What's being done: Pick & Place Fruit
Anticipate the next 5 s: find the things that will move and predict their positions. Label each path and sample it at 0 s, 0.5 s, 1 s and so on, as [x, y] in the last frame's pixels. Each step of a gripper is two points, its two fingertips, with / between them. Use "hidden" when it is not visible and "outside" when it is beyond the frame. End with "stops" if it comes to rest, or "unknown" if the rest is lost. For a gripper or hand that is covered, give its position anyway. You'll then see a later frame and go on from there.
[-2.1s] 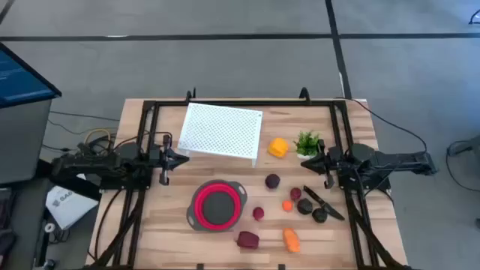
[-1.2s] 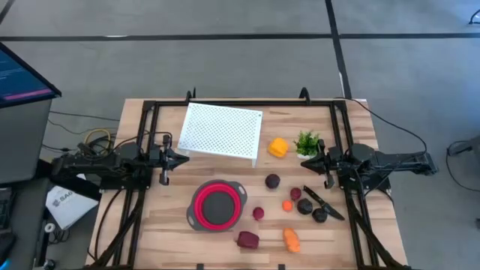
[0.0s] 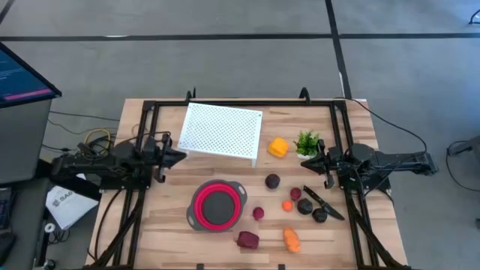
white perforated rack: [221, 132] [221, 132] [221, 132] [221, 131] [220, 124] [215, 113] stops
robot's left gripper: [187, 154]/[187, 155] [211, 150]/[212, 152] [223, 147]/[223, 158] [222, 144]/[222, 150] [220, 136]/[221, 139] [218, 126]/[219, 128] [219, 123]/[220, 127] [222, 124]/[224, 133] [224, 129]/[226, 143] [221, 162]/[220, 178] [197, 181]/[201, 193]

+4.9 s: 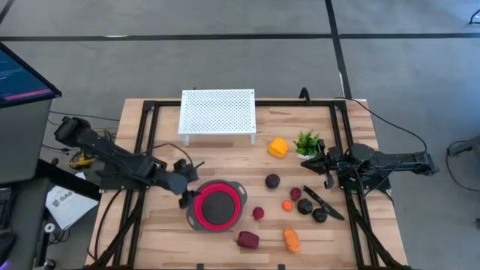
red and gray colander: [217, 205] [223, 197] [234, 183] [243, 119] [239, 94] stops
robot's left gripper: [198, 179]/[201, 192] [205, 183]/[208, 190] [228, 167]/[229, 167] [235, 91]/[236, 91] [229, 78]/[229, 79] [229, 81]/[230, 82] [227, 84]/[228, 84] [226, 81]/[230, 84] [211, 62]/[217, 67] [209, 112]/[211, 121] [207, 141]/[207, 149]

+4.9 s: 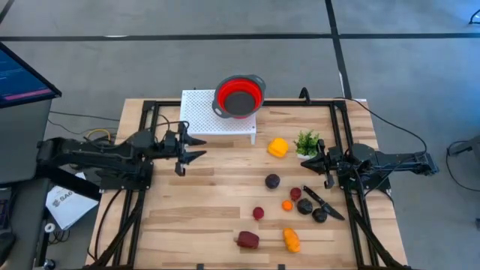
yellow bell pepper: [278, 148] [278, 148] [278, 148] [278, 148] [278, 147] [277, 146] [276, 151] [272, 162] [269, 164] [267, 167] [266, 167]
robot's right gripper: [301, 164]/[301, 164] [308, 157]/[308, 157] [296, 160]/[295, 156] [271, 168]/[273, 153] [273, 153]/[278, 140] [272, 150]/[277, 138] [273, 155]/[276, 144] [263, 161]/[265, 152] [269, 162]/[268, 148] [273, 172]/[264, 157] [270, 168]/[261, 155]

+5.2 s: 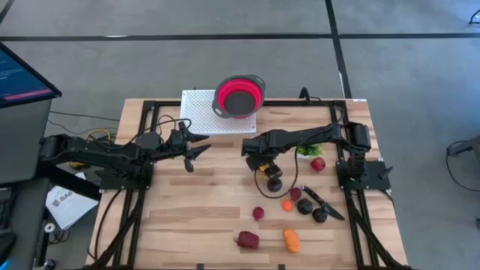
yellow bell pepper: [265, 167] [265, 174] [265, 176] [260, 178] [254, 176] [242, 170] [238, 164] [238, 164] [237, 165] [233, 167] [235, 124]
dark purple plum: [275, 184] [275, 185] [278, 189] [283, 196] stops
small orange: [287, 205] [287, 205] [288, 207] [292, 212] stops
robot's left gripper: [210, 137]/[211, 144] [210, 137]/[211, 144] [210, 137]/[211, 144] [210, 137]/[211, 145] [210, 137]/[211, 145] [213, 150]/[213, 158] [234, 154]/[234, 172] [237, 157]/[236, 172] [237, 161]/[236, 175] [233, 157]/[232, 171] [233, 79]/[239, 91]
robot's right gripper: [265, 172]/[259, 158] [261, 171]/[256, 157] [269, 178]/[262, 165] [262, 184]/[256, 171] [256, 184]/[251, 171] [241, 176]/[242, 163] [239, 172]/[240, 159] [239, 172]/[240, 158] [241, 177]/[242, 161] [249, 180]/[252, 163] [245, 174]/[248, 158]

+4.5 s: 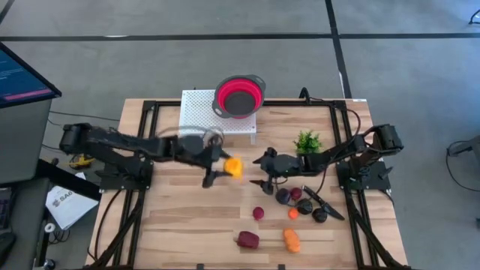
yellow bell pepper: [233, 167] [235, 124] [237, 88] [237, 89] [236, 91] stops
dark purple plum: [283, 196] [283, 196] [283, 196] [283, 196] [283, 196] [283, 196] [283, 196] [283, 196] [283, 196] [279, 197] [251, 160]
robot's left gripper: [233, 157]/[232, 171] [233, 79]/[239, 91] [234, 82]/[240, 93] [231, 83]/[239, 95] [231, 81]/[240, 94] [231, 75]/[240, 89] [233, 95]/[238, 114] [233, 156]/[233, 175] [230, 171]/[230, 190] [229, 169]/[230, 188] [222, 151]/[228, 168]
robot's right gripper: [249, 180]/[252, 163] [245, 174]/[248, 158] [245, 173]/[248, 158] [245, 173]/[248, 158] [245, 173]/[248, 158] [245, 173]/[248, 158] [245, 167]/[249, 152] [270, 191]/[272, 175] [277, 205]/[283, 191] [275, 205]/[280, 195] [237, 156]/[242, 145]

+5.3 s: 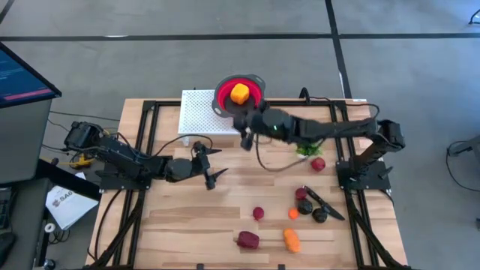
dark purple plum: [240, 122] [254, 96] [253, 96] [252, 97] [253, 97] [253, 98] [243, 106] [239, 108] stops
robot's left gripper: [222, 151]/[228, 168] [222, 152]/[229, 168] [222, 154]/[229, 169] [223, 154]/[229, 170] [223, 155]/[229, 170] [223, 155]/[229, 170] [223, 155]/[229, 170] [229, 171]/[229, 189] [251, 200]/[242, 216] [262, 213]/[247, 223] [268, 213]/[253, 222]
robot's right gripper: [232, 123]/[239, 110] [247, 95]/[255, 85] [244, 98]/[251, 89] [245, 98]/[252, 89] [246, 100]/[254, 90] [246, 100]/[256, 88] [246, 90]/[256, 77] [257, 153]/[263, 137] [279, 186]/[289, 173] [280, 194]/[289, 181] [278, 197]/[286, 185]

